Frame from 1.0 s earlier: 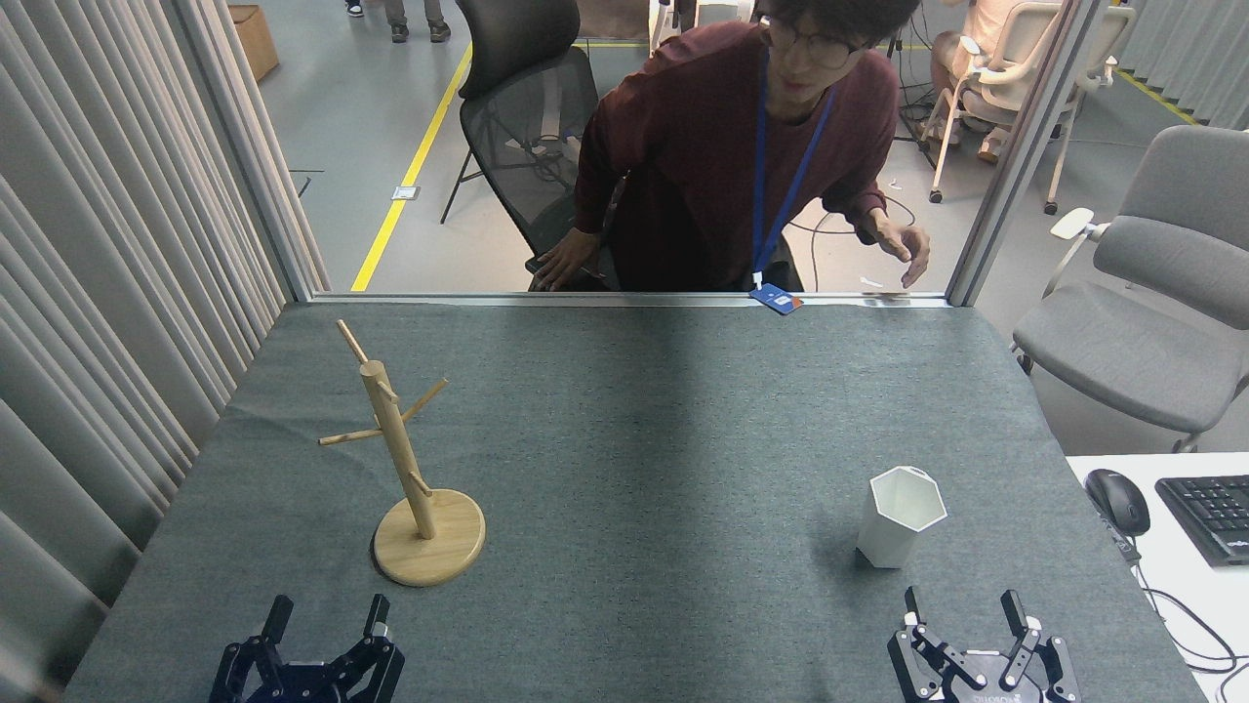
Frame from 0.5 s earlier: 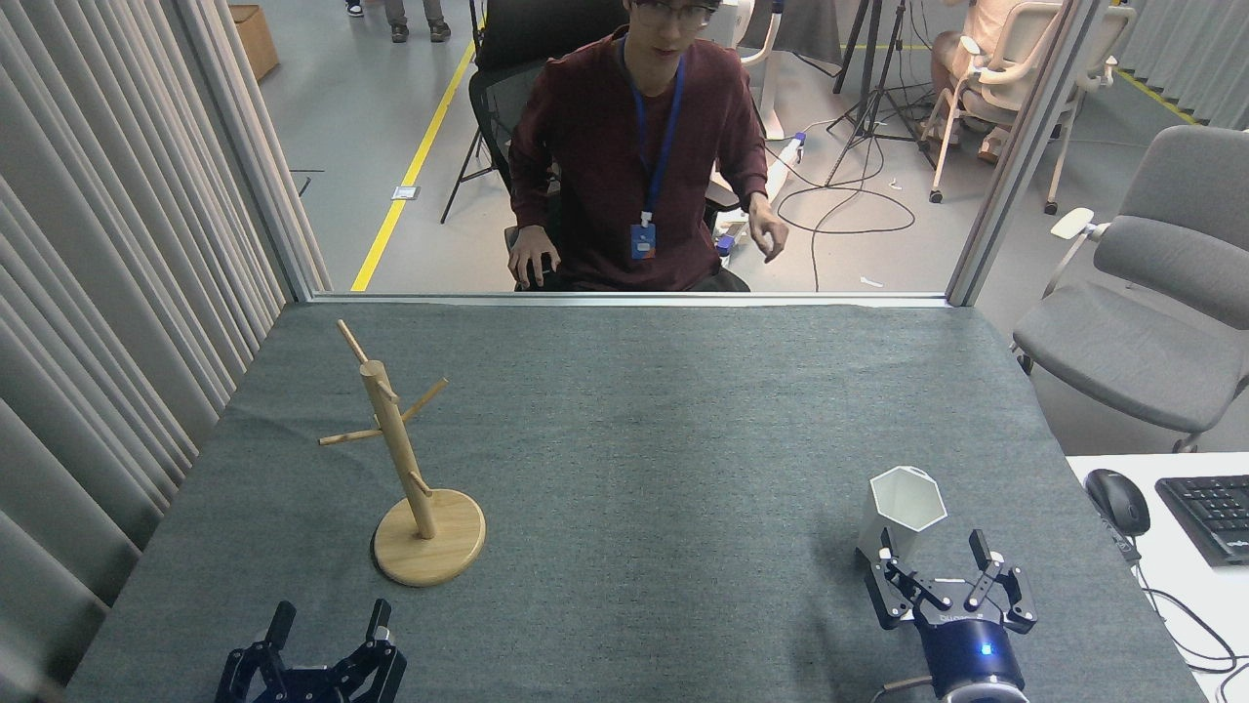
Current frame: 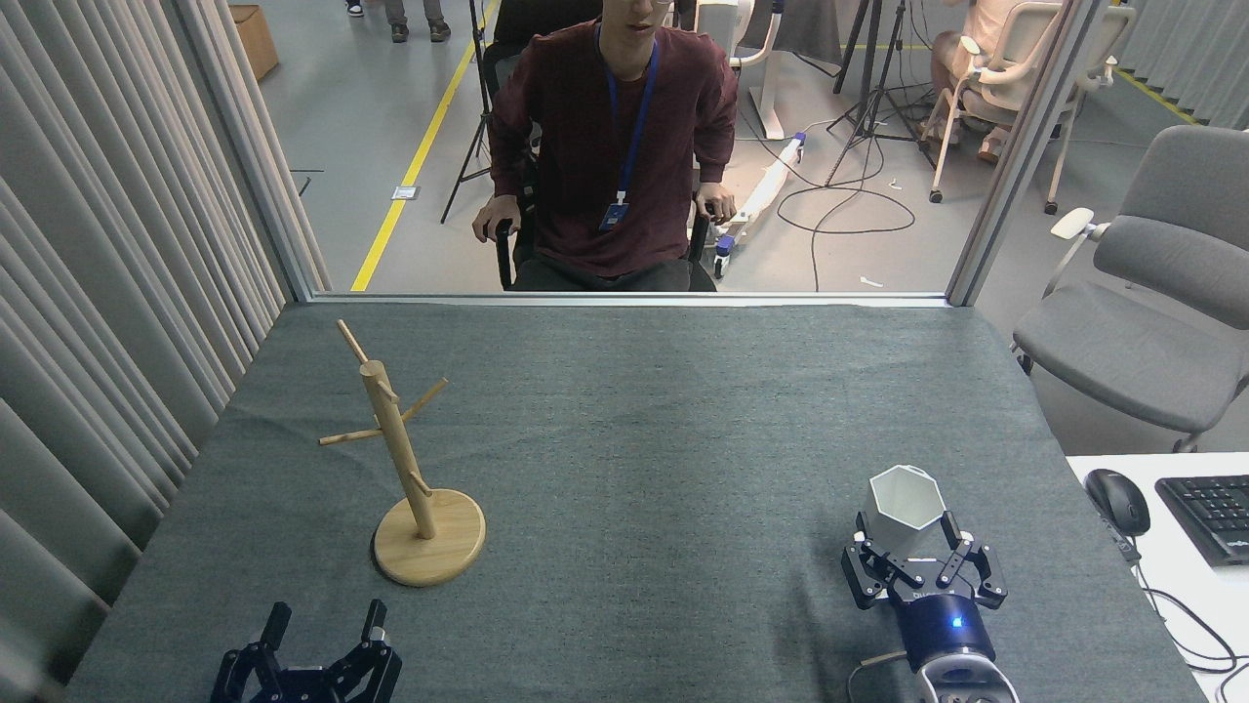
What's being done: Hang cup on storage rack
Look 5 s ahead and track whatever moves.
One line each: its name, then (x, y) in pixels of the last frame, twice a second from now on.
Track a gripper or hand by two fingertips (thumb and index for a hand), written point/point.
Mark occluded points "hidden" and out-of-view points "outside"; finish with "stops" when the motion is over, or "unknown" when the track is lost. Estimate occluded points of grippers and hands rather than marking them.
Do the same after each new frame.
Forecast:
white hexagonal cup: (900, 516) (902, 514) (903, 509) (907, 506) (908, 506) (909, 504) (905, 499) (909, 460) (856, 492) (654, 501) (587, 536)
hand on the left: (515, 228)/(492, 238) (511, 223)/(488, 234) (519, 232)/(498, 244) (524, 237)/(502, 249) (525, 238)/(503, 250) (523, 238)/(502, 250) (523, 238)/(502, 250) (523, 240)/(502, 250) (527, 251)/(505, 265) (573, 217)/(564, 233) (624, 65)/(620, 37)
hand on the right: (703, 211)/(718, 219) (697, 205)/(710, 215) (698, 199)/(710, 208) (700, 195)/(710, 204) (701, 193)/(710, 203) (701, 193)/(710, 203) (701, 193)/(712, 203) (706, 204)/(720, 212) (729, 253)/(742, 263) (730, 256)/(742, 267) (737, 273)/(749, 284)
robot's left gripper: (290, 602)/(377, 598) (288, 601)/(375, 596) (287, 596)/(374, 592) (285, 596)/(373, 591) (284, 595)/(372, 591) (282, 596)/(370, 591) (281, 596)/(369, 592) (281, 586)/(369, 582) (321, 585)/(406, 584) (485, 580)/(568, 615) (544, 593)/(624, 633)
robot's right gripper: (939, 513)/(862, 517) (943, 518)/(866, 520) (939, 503)/(864, 505) (947, 506)/(871, 509) (949, 511)/(874, 513) (946, 497)/(873, 499) (926, 488)/(881, 489) (928, 445)/(877, 448) (874, 483)/(820, 489) (660, 480)/(605, 505) (607, 515)/(550, 547)

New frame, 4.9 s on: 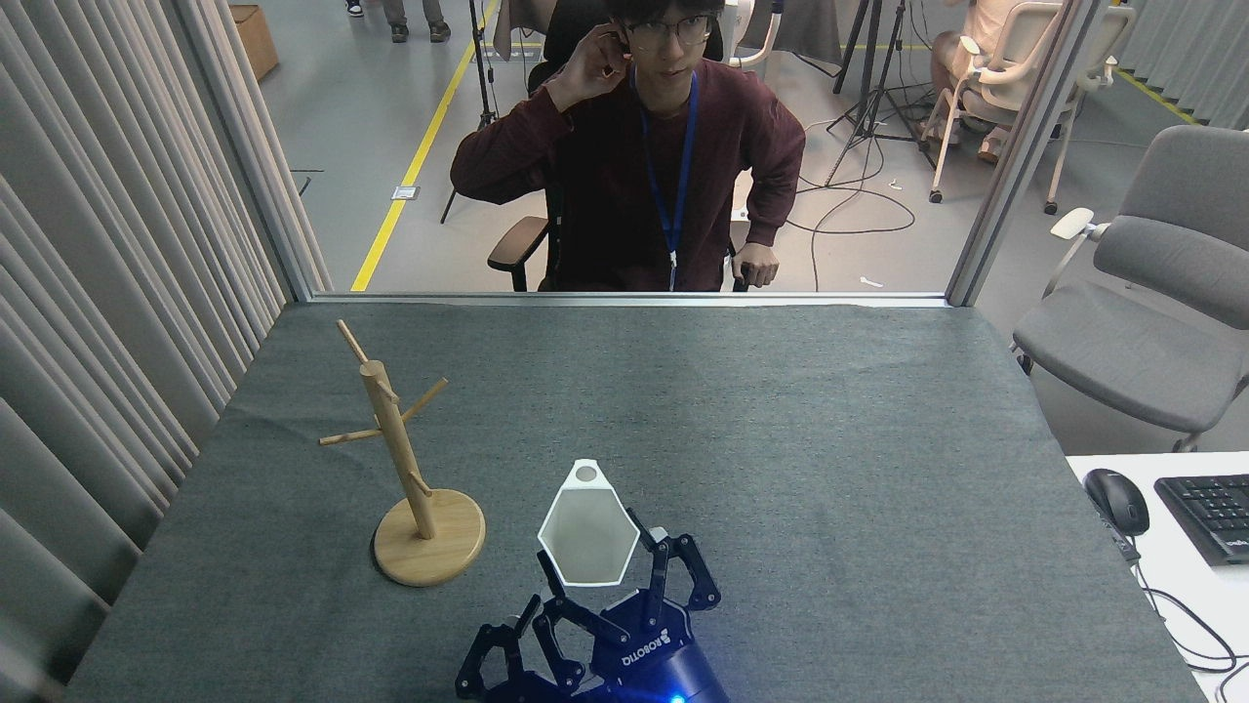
white hexagonal cup: (587, 531) (584, 559) (580, 580) (580, 586) (574, 578) (419, 593) (283, 539) (311, 491) (333, 477) (352, 475) (366, 476)
hand on the left: (626, 68)/(623, 39) (610, 49)/(608, 27) (600, 52)/(597, 26) (592, 76)/(582, 37) (614, 74)/(595, 56) (556, 230)/(548, 249) (536, 281)/(509, 290) stops
robot's left gripper: (543, 595)/(624, 636) (543, 576)/(623, 614) (543, 551)/(619, 585) (558, 540)/(611, 564) (553, 548)/(606, 570) (400, 566)/(459, 573) (232, 509)/(299, 514) (266, 459)/(328, 470) (286, 447)/(347, 461) (320, 445)/(402, 470) (311, 488)/(394, 512)
robot's right gripper: (606, 507)/(549, 540) (604, 543)/(547, 577) (596, 565)/(540, 600) (617, 569)/(531, 622) (628, 545)/(535, 597) (825, 511)/(742, 512) (836, 528)/(754, 533) (835, 524)/(752, 529) stops

